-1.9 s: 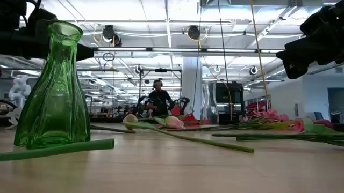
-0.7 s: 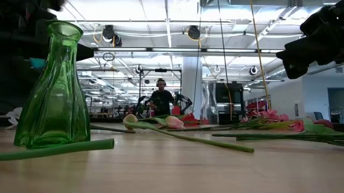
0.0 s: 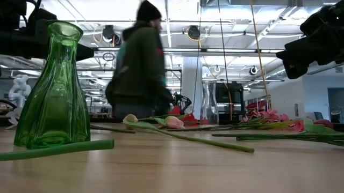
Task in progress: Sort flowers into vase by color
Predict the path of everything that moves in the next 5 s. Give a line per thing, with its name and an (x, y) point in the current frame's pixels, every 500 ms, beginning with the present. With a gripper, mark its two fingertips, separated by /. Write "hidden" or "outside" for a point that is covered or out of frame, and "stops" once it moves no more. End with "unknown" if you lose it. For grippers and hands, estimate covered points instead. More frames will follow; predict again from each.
robot's left gripper: (94, 55)/(93, 52) (94, 55)/(93, 52) (94, 55)/(93, 52) (94, 49)/(93, 43) (94, 49)/(93, 41) (93, 52)/(92, 46) (107, 32)/(106, 27) outside (256, 13)/(261, 3) (308, 73)/(320, 70) (314, 130)/(322, 137)

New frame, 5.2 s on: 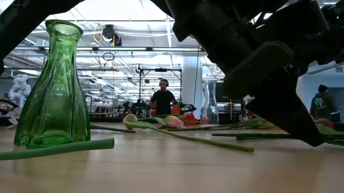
bunch of red flowers: (314, 138) (315, 132) (305, 49) (234, 21) (112, 5) hidden hidden hidden hidden (63, 14) (64, 20)
robot's left gripper: (312, 134)/(319, 143) (314, 129)/(314, 129) (263, 33)/(263, 33) (176, 31)/(176, 31) outside outside outside outside outside outside outside

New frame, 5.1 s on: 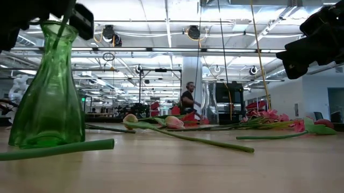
green glass vase: (49, 87) (45, 87) (42, 86) (37, 85) (37, 85) (35, 85) (33, 85) stops
bunch of red flowers: (64, 21) (60, 33) (56, 36) (48, 42) (44, 54) (40, 56) (37, 55) (34, 54) stops
robot's left gripper: outside outside outside outside (44, 6)/outside (33, 22)/outside (52, 54)/(24, 31) (97, 83)/(94, 77) (110, 68)/(113, 63) (97, 76)/(102, 74) (90, 85)/(95, 83)
robot's right gripper: (284, 49)/(276, 56) (284, 49)/(276, 56) (284, 49)/(276, 56) (284, 49)/(276, 56) (284, 49)/(276, 56) (284, 49)/(276, 56) (284, 49)/(276, 56) (284, 49)/(276, 56) (283, 49)/(276, 56) (261, 50)/(260, 55) (242, 59)/(242, 59)

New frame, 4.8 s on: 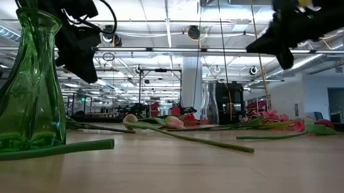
bunch of pink flowers: (254, 123) (254, 123) (254, 123) (254, 123) (254, 123) (254, 123) (255, 123) (258, 119) (251, 98) (237, 66) (223, 34)
robot's left gripper: (92, 82)/(98, 80) (86, 87)/(91, 86) (86, 87)/(90, 86) (86, 88)/(88, 86) (86, 88)/(88, 86) (86, 88)/(88, 86) (83, 89)/(85, 87) (82, 89)/(84, 87) (83, 89)/(85, 86) (85, 88)/(87, 85) (107, 42)/(107, 35)
robot's right gripper: (244, 51)/(244, 51) (246, 67)/(246, 67) (260, 90)/(261, 90) (262, 96)/(265, 96) (257, 97)/(270, 98) (248, 110)/(261, 112) (247, 125)/(260, 126) (257, 129)/(258, 129) (247, 79)/(247, 79) (233, 34)/(233, 34) (221, 12)/(221, 13)

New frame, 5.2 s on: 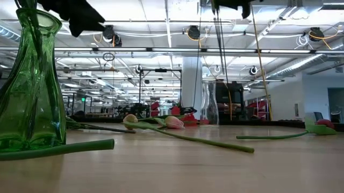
bunch of pink flowers: (217, 21) (207, 28) (208, 39) (207, 49) (203, 53) (199, 56) (195, 55) stops
robot's left gripper: (106, 29)/(105, 21) (111, 22)/(108, 12) (110, 20)/(106, 9) (110, 19)/(106, 9) (110, 20)/(106, 9) (108, 25)/(105, 13) (108, 26)/(105, 15) (101, 30)/(98, 19) (98, 24)/(92, 11) (97, 25)/(91, 13) (91, 38)/(86, 26)
robot's right gripper: (212, 2)/(213, 2) (202, 9)/(202, 10) (207, 34)/(207, 35) (205, 49)/(205, 49) (203, 52)/(204, 54) (206, 46)/(209, 49) (232, 39)/(237, 44) (216, 17)/(218, 22) (187, 34)/(187, 34) (163, 49)/(163, 49) (152, 96)/(163, 98)

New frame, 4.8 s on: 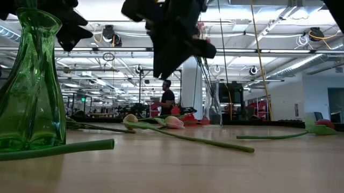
bunch of pink flowers: (195, 56) (195, 56) (195, 56) (195, 56) (195, 56) (195, 56) (195, 56) (195, 56) (172, 58) (186, 85) (199, 112)
clear glass vase: (212, 104) (212, 104) (212, 104) (212, 104) (212, 104) (212, 104) (212, 104) (212, 104) (215, 104) (219, 110) (222, 117)
pale pink long-stemmed tulip: (177, 134) (177, 134) (181, 133) (190, 73) (216, 28) (230, 39) (224, 30) (221, 32) (212, 41) (214, 42) (215, 44)
robot's left gripper: (93, 35)/(87, 24) (91, 38)/(86, 27) (89, 41)/(84, 31) (88, 44)/(83, 33) (87, 46)/(81, 36) (90, 48)/(86, 39) (94, 52)/(93, 44) (95, 52)/(95, 46) stops
robot's right gripper: (156, 78)/(162, 80) (148, 119)/(160, 120) (155, 133)/(156, 133) (170, 68)/(170, 68) (202, 27)/(203, 28) (215, 33)/(216, 33) (220, 14)/(220, 14) (220, 14)/(220, 14) (210, 35)/(210, 35) (210, 35)/(210, 35) (210, 38)/(210, 38)

